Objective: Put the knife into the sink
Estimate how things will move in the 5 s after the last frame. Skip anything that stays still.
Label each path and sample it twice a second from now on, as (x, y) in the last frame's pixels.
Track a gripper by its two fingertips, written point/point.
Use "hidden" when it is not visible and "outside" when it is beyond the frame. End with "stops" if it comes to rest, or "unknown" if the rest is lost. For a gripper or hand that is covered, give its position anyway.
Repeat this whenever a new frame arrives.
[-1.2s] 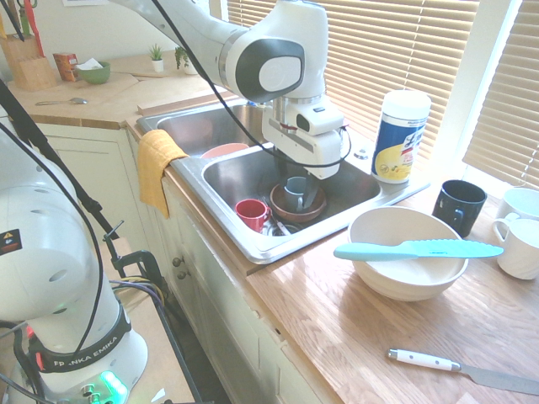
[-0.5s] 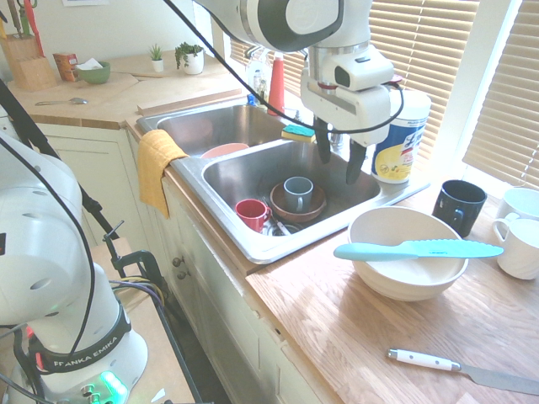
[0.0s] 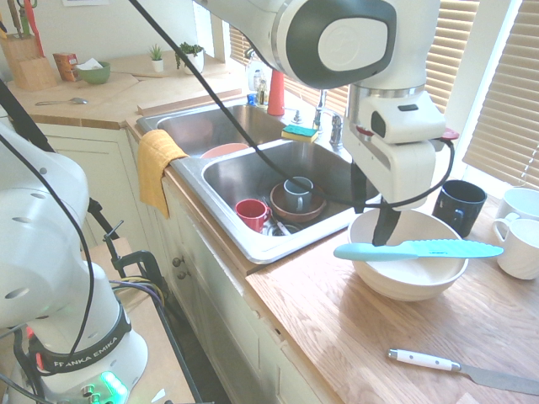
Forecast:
light blue plastic knife: (419, 250) (419, 250) (417, 251) (416, 250) (405, 227) (390, 194) (354, 162) (310, 161) (302, 180) hidden hidden
gripper: (380, 237)/(359, 207) (391, 261)/(372, 227) (401, 270)/(382, 239) (397, 267)/(384, 247) (393, 259)/(388, 252) (387, 208)/(382, 202) (351, 159)/(346, 155) (304, 159)/(299, 156) (302, 196)/(296, 193) (313, 208)/(308, 206) (309, 230)/(305, 227)

